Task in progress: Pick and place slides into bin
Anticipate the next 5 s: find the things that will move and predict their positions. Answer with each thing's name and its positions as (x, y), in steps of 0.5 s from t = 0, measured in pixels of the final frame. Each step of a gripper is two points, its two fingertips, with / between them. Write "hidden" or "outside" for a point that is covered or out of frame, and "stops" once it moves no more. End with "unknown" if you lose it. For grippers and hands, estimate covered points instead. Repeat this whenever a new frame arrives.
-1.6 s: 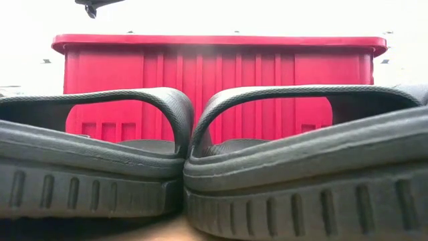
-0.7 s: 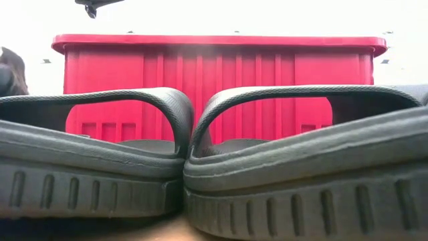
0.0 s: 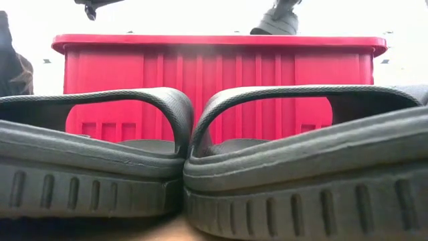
red plastic bin: (219, 98) (219, 98) (219, 98) (219, 98) (219, 98) (219, 98) (219, 98) (220, 98) (223, 97) (227, 97) (228, 96)
dark gray slide sandal: (276, 24) (274, 36) hidden hidden hidden hidden hidden hidden hidden hidden hidden
right gripper: (273, 19)/(279, 19) (276, 41)/(283, 41) (278, 67)/(286, 67) (274, 85)/(282, 85) (273, 87)/(282, 87) (268, 86)/(290, 86) (262, 75)/(288, 75) (257, 70)/(281, 70) (256, 74)/(274, 74) (255, 77)/(268, 77) (256, 62)/(264, 62)

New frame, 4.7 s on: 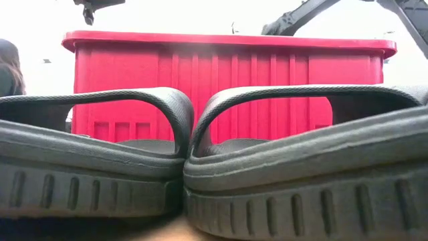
left gripper: (88, 24)/(92, 25) (90, 25)/(94, 25) (109, 36)/(114, 37) (110, 41)/(120, 39) (77, 31)/(94, 23) (71, 31)/(92, 20) (93, 35)/(108, 29) outside outside outside outside
right gripper: (254, 79)/(265, 79) (257, 47)/(263, 47) (272, 17)/(276, 17) (282, 4)/(286, 4) (285, 5)/(289, 5) (298, 10)/(302, 10) (310, 10)/(314, 9) outside outside outside outside

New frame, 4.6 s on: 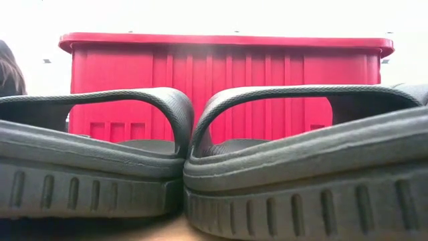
dark gray slide sandal: hidden hidden hidden hidden (415, 46) hidden (289, 12) hidden hidden hidden hidden
right gripper: outside outside outside outside outside outside outside outside (271, 67)/(278, 67) (265, 91)/(273, 91) (260, 91)/(279, 91)

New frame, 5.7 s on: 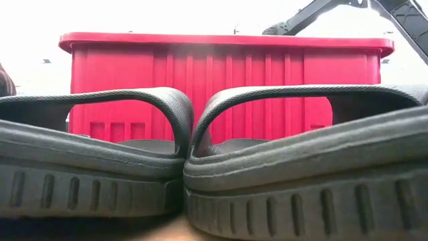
right gripper: (253, 84)/(274, 84) (262, 47)/(272, 47) outside outside outside outside outside (348, 13)/(384, 21) (361, 47)/(404, 54) (379, 82)/(420, 89) (395, 102)/(424, 107)

